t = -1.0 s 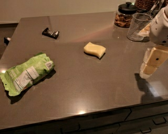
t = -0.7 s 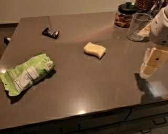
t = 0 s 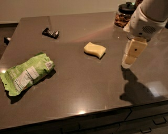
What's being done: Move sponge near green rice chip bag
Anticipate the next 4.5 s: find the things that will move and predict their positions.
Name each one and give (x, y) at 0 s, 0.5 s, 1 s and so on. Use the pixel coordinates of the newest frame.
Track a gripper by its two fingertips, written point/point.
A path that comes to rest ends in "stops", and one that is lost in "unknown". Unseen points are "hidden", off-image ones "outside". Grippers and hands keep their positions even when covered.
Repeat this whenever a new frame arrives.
yellow sponge: (95, 50) (95, 50) (95, 50) (95, 50) (95, 50) (89, 49) (82, 48) (71, 52) (63, 57) (61, 58)
robot gripper: (125, 67)/(127, 52) (108, 59)/(109, 46) (96, 55)/(98, 43) (91, 56)/(95, 45) (90, 58)/(94, 46) (86, 55)/(89, 46) (82, 52)/(83, 47) (72, 57)/(73, 51) (65, 62)/(66, 56) (62, 62)/(63, 56)

